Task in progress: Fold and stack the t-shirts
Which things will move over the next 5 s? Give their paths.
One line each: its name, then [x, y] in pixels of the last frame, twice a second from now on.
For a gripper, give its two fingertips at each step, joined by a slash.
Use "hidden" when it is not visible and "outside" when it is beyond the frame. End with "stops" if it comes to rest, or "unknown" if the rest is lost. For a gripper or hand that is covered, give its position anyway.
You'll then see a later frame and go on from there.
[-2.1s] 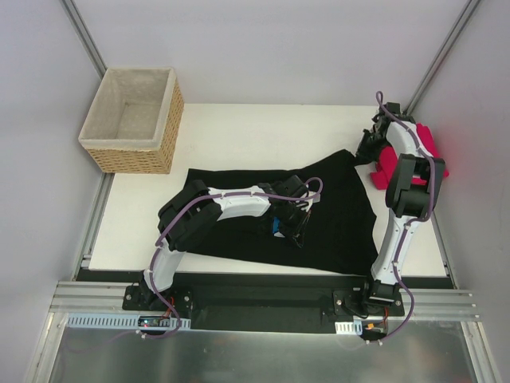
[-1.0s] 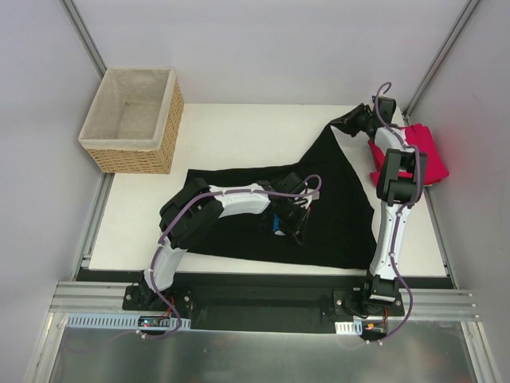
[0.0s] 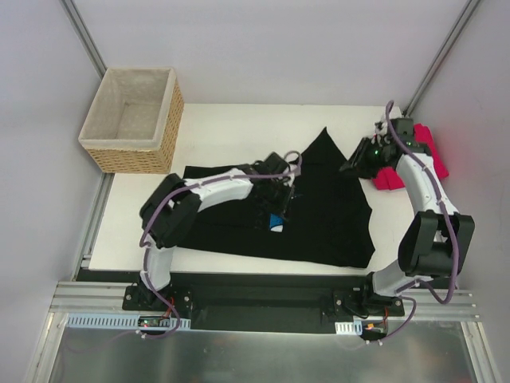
black t-shirt with blue print: [279, 207] [279, 207] [280, 207] [280, 207] [288, 207] [290, 207] [290, 207] [290, 207] [290, 206] [289, 205] [286, 203]
robot's left gripper: [287, 217]/[289, 218] [229, 212]/[235, 213] [211, 198]/[217, 197] [201, 186]/[207, 185] [199, 182]/[205, 181] [191, 191]/[198, 189] [193, 185]/[200, 184] [199, 186]/[200, 186] [200, 172]/[201, 172] [196, 167]/[197, 167] [193, 151]/[198, 150]
robot's right gripper: [341, 169]/[347, 173] [339, 229]/[343, 231] [346, 241]/[346, 241] [349, 244]/[349, 244] [364, 237]/[364, 237] [364, 206]/[373, 207] [360, 214]/[369, 215] [360, 215]/[369, 216] [362, 216]/[370, 217] [365, 219]/[373, 219] [367, 221]/[374, 221]

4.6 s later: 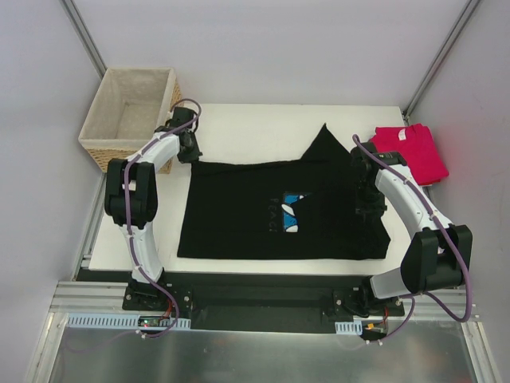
black t-shirt with blue print: [288, 204] [285, 202] [284, 200] [284, 200] [284, 200] [284, 200] [284, 200] [285, 200] [285, 202] [286, 211] [287, 220]
robot's left gripper: [194, 161]/[194, 161] [191, 147]/[202, 144] [197, 143]/[209, 140] [249, 183]/[257, 185] [253, 208]/[256, 209] [217, 199]/[217, 199] [220, 197]/[220, 197] [220, 199]/[221, 199] [225, 197]/[226, 197] [217, 215]/[218, 215] [207, 228]/[208, 228]
robot's right gripper: [366, 219]/[373, 220] [367, 221]/[374, 221] [367, 221]/[374, 221] [342, 186]/[349, 189] [338, 188]/[339, 188] [349, 205]/[349, 205] [344, 193]/[344, 193] [339, 193]/[339, 193] [336, 198]/[336, 198] [340, 213]/[340, 213] [345, 211]/[345, 211]

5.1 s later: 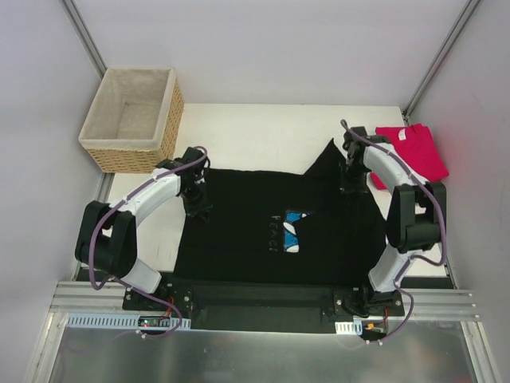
robot's left gripper: [207, 220]/[208, 219] [203, 179]/[206, 179] [200, 188]/[204, 187] [202, 189]/[206, 188] [203, 189]/[207, 188] [202, 190]/[207, 189] [202, 191]/[206, 190] [203, 192]/[207, 191] [204, 194]/[208, 193] [205, 195]/[208, 195] [212, 187]/[213, 187]
robot's right gripper: [345, 201]/[348, 201] [338, 169]/[346, 173] [327, 163]/[334, 167] [329, 168]/[336, 173] [328, 175]/[335, 178] [331, 176]/[332, 177] [326, 170]/[326, 170] [302, 141]/[305, 146] [294, 122]/[297, 129] [314, 140]/[321, 144] [348, 163]/[349, 163]

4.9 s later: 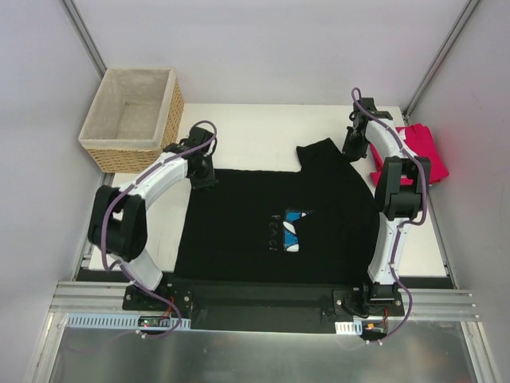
robot's left gripper: [211, 189]/[211, 189] [217, 181]/[218, 181] [214, 176]/[215, 176] [215, 174]/[216, 174] [213, 177]/[213, 177] [209, 182]/[210, 181] [206, 170]/[207, 170] [207, 157]/[208, 157] [207, 158]/[208, 157] [207, 159]/[207, 158] [203, 154]/[205, 153]
robot's right gripper: [347, 162]/[347, 162] [352, 160]/[352, 161] [346, 157]/[346, 157] [348, 167]/[348, 167] [357, 170]/[357, 170] [355, 137]/[362, 139] [349, 154]/[356, 156] [349, 166]/[349, 166] [348, 166]/[348, 166] [343, 159]/[343, 159] [350, 150]/[350, 150]

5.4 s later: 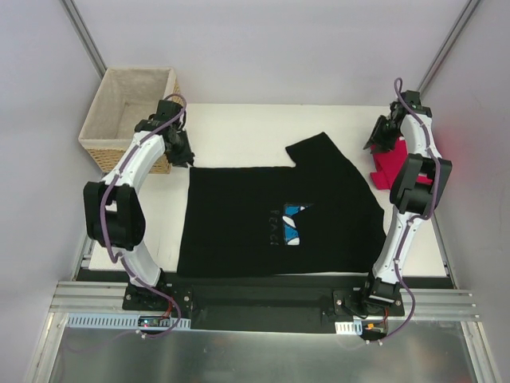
black t-shirt with blue print: [284, 213] [284, 213] [284, 213] [284, 213] [284, 213] [284, 213] [284, 213] [284, 213] [284, 213] [283, 208] [283, 201]
robot's left gripper: [188, 165]/[192, 164] [185, 177]/[189, 176] [187, 182]/[191, 181] [188, 181]/[192, 180] [188, 180]/[193, 180] [188, 178]/[193, 177] [190, 177]/[194, 176] [191, 175]/[196, 174] [195, 175]/[195, 174] [193, 166]/[194, 166] [194, 153]/[195, 153]
robot's right gripper: [365, 148]/[371, 152] [362, 155]/[369, 160] [350, 162]/[359, 165] [347, 165]/[357, 167] [347, 165]/[357, 166] [347, 163]/[356, 164] [346, 160]/[355, 162] [345, 161]/[354, 162] [349, 161]/[349, 161] [349, 161]/[349, 161] [352, 153]/[352, 153]

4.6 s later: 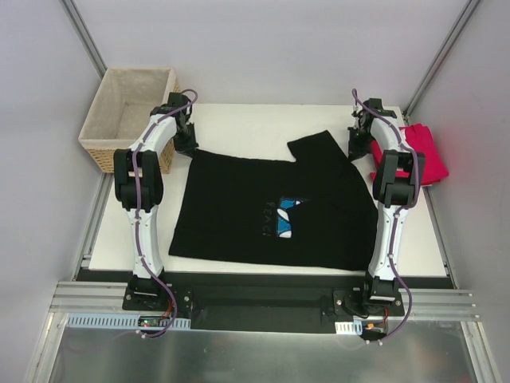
black t-shirt with blue print: [282, 207] [284, 199] [284, 195] [284, 190] [284, 197] [283, 202] [282, 206] [282, 207] [282, 210] stops
robot's left gripper: [194, 156]/[194, 156] [194, 155]/[195, 155] [194, 155]/[195, 154] [190, 149]/[191, 148] [188, 156]/[188, 156] [186, 165]/[187, 165] [186, 174]/[187, 174] [183, 172]/[184, 171] [182, 180]/[183, 180] [184, 192]/[185, 192] [183, 200]/[185, 199]
robot's right gripper: [350, 161]/[350, 161] [352, 149]/[352, 149] [353, 145]/[353, 145] [362, 129]/[362, 129] [363, 150]/[363, 150] [369, 155]/[369, 155] [365, 191]/[365, 191] [372, 177]/[372, 177] [371, 188]/[371, 188] [369, 199]/[369, 199] [364, 205]/[364, 205]

